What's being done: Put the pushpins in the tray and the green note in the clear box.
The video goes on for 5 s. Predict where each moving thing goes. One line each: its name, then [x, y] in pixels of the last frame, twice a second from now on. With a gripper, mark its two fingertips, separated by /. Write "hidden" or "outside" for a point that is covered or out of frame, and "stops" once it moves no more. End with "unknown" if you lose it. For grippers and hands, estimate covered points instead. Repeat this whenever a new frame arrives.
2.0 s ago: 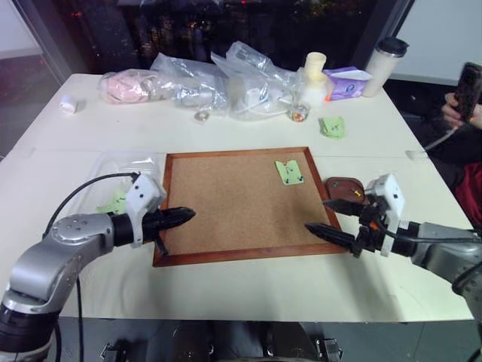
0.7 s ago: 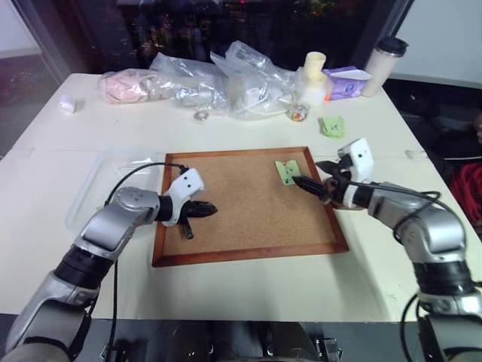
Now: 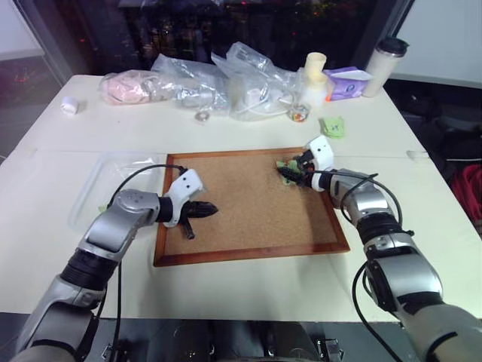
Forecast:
yellow pushpin: hidden hidden hidden hidden [355, 192] hidden [373, 222] hidden hidden hidden hidden
right gripper: [276, 169]/[293, 158] [282, 165]/[285, 162] [283, 163]/[286, 160] [294, 157]/[296, 155] [338, 154]/[341, 151] [353, 177]/[355, 175] [341, 177]/[365, 174] [300, 170]/[326, 161] [290, 179]/[311, 170] [298, 176]/[300, 173] [323, 155]/[326, 152]

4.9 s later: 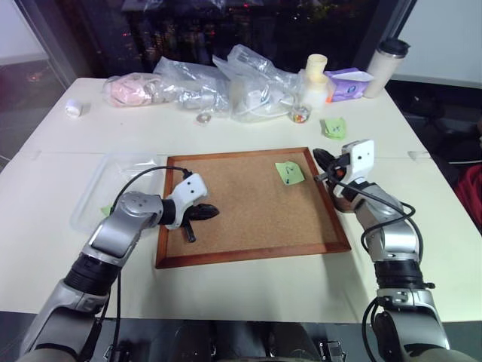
green paper note: [289, 173] [288, 173] [291, 174] [291, 174] [291, 174] [290, 174] [289, 174] [289, 175] [287, 152] [287, 162] [289, 155]
clear plastic box: [118, 193] [117, 195] [120, 195] [120, 195] [120, 195] [120, 195] [119, 195] [117, 196] [120, 195] [114, 193] [107, 193]
left gripper: [220, 212]/[218, 210] [219, 213]/[218, 210] [221, 213]/[220, 210] [221, 213]/[220, 210] [221, 213]/[220, 210] [221, 213]/[220, 210] [221, 213]/[219, 211] [219, 214]/[218, 212] [221, 213]/[220, 211] [240, 169]/[240, 163] [232, 169]/[243, 150]
right gripper: [313, 151]/[316, 149] [365, 170]/[368, 168] [357, 189]/[361, 188] [351, 181]/[369, 181] [344, 173]/[377, 173] [307, 174]/[335, 165] [274, 186]/[292, 175] [282, 181]/[284, 179] [284, 154]/[287, 152] [288, 163]/[291, 161] [290, 156]/[292, 154]

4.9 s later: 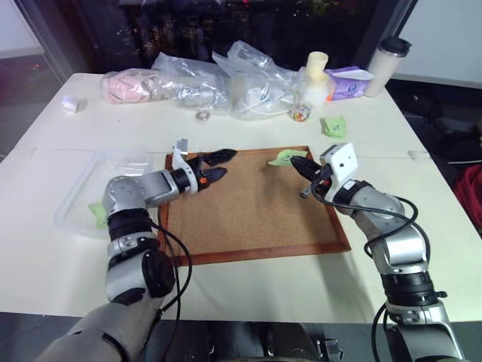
green paper note: [288, 158] [290, 145] [290, 141] [288, 145] [287, 157] [274, 166] [262, 174] [257, 178] [256, 178] stops
left gripper: [227, 170]/[237, 152] [255, 164]/[265, 143] [279, 154]/[286, 134] [291, 149]/[293, 140] [291, 148]/[290, 145] [271, 141]/[269, 139] [251, 135]/[249, 132] [240, 143]/[236, 139] [242, 164]/[233, 155] [234, 180]/[224, 168] [219, 193]/[212, 178]
right gripper: [290, 158]/[292, 156] [289, 146]/[292, 144] [288, 141]/[291, 139] [288, 142]/[291, 140] [316, 136]/[319, 133] [338, 150]/[342, 148] [361, 165]/[364, 163] [362, 178]/[371, 176] [350, 186]/[374, 186] [310, 185]/[337, 179] [253, 178]/[273, 161]

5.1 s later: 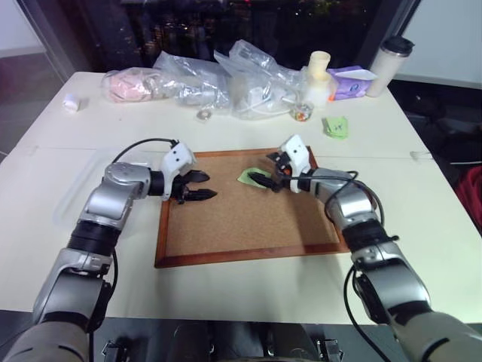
green paper note: [255, 178] [251, 179] [250, 180] [253, 181] [256, 182] [254, 183] [253, 183] [252, 181] [251, 173] [179, 170] [117, 188]
left gripper: [218, 194]/[210, 178] [213, 191]/[204, 177] [213, 186]/[204, 174] [230, 182]/[222, 172] [247, 178]/[240, 171] [254, 184]/[246, 176] [257, 189]/[249, 180] [255, 187]/[252, 183] [252, 180]/[251, 178] [178, 177]/[177, 175] [114, 188]/[112, 186]
right gripper: [247, 173]/[266, 155] [242, 176]/[251, 167] [241, 177]/[244, 174] [244, 175]/[247, 173] [247, 176]/[250, 174] [246, 176]/[248, 174] [243, 177]/[246, 175] [242, 178]/[249, 174] [252, 178]/[265, 167] [249, 193]/[262, 174] [244, 207]/[255, 183]

